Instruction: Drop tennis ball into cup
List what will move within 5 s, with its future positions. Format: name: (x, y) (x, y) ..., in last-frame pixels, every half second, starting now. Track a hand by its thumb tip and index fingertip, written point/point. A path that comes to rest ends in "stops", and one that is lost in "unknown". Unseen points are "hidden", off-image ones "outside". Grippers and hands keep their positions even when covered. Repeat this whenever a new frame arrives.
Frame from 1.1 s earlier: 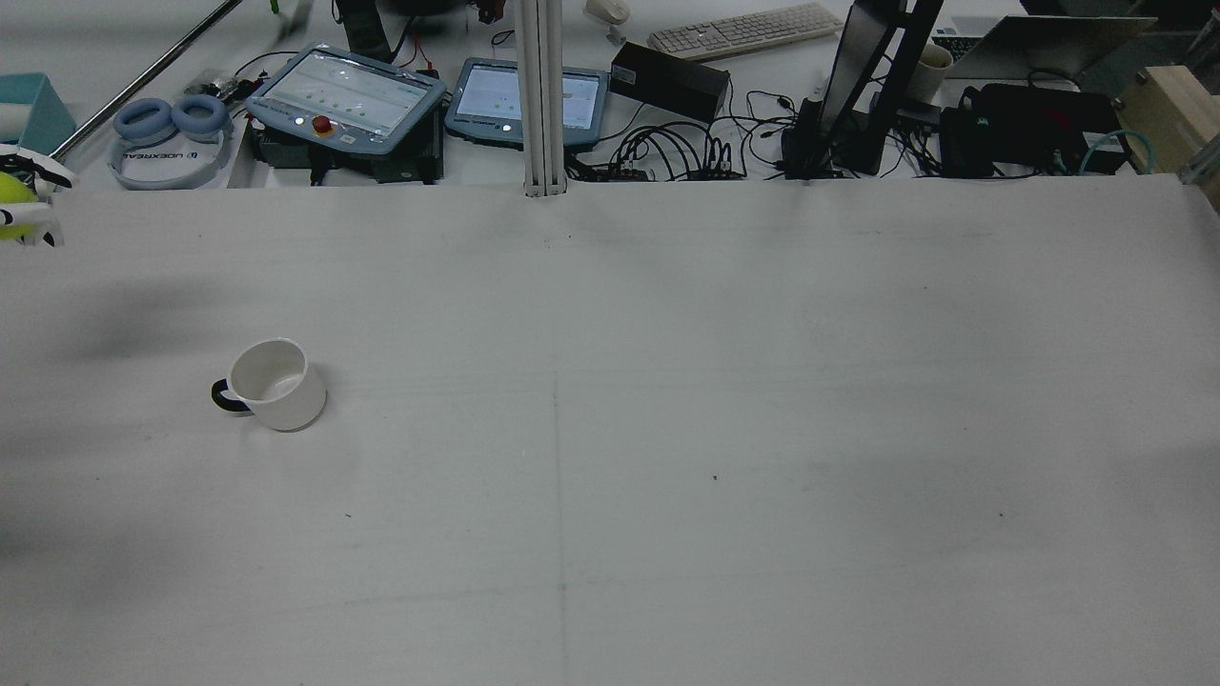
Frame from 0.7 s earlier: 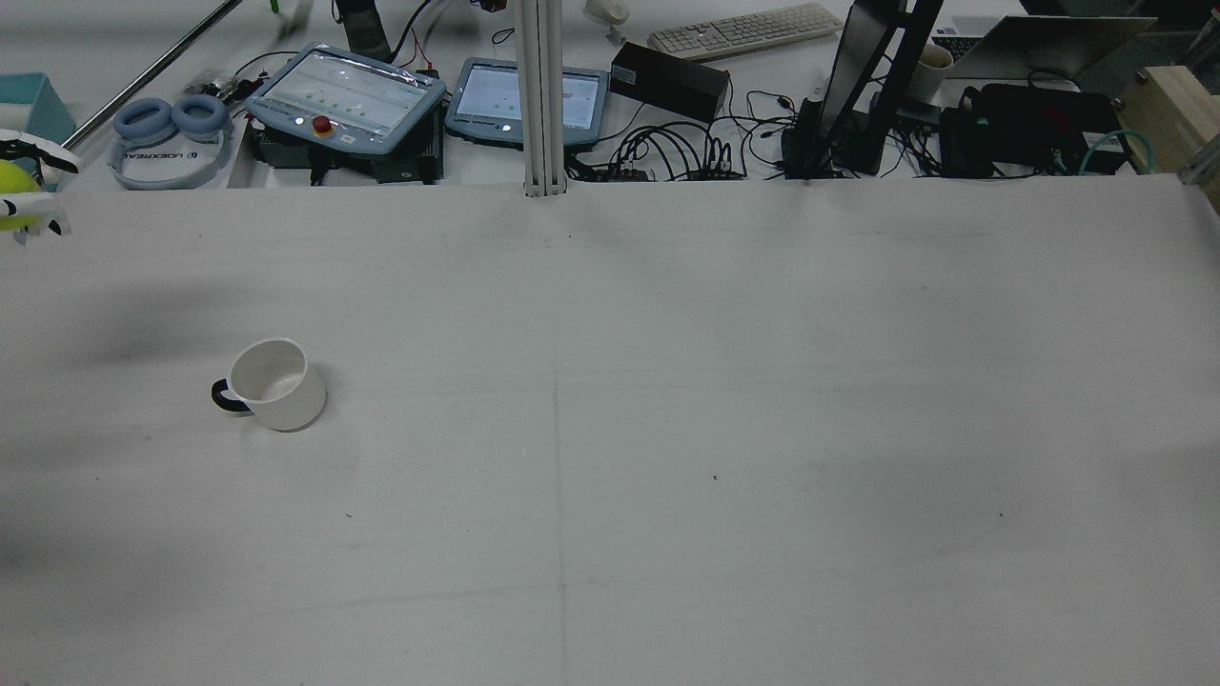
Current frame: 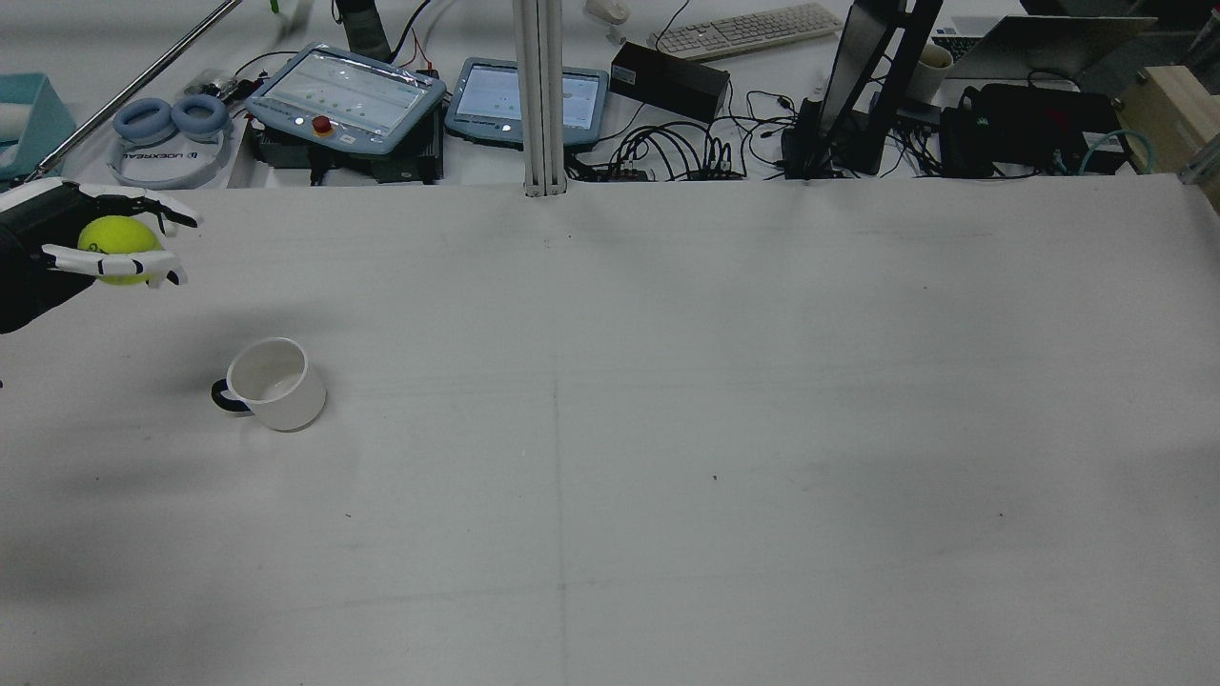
yellow tennis ball: (118, 250) (220, 288) (229, 297) (227, 299) (234, 315) (275, 381) stops
five-fingered robot hand: (175, 261)/(196, 225) (273, 301)/(292, 265) (279, 311)/(299, 272) (283, 315)/(301, 264) (272, 320)/(301, 247) (271, 321)/(299, 243) (253, 292)/(280, 206) outside outside outside outside

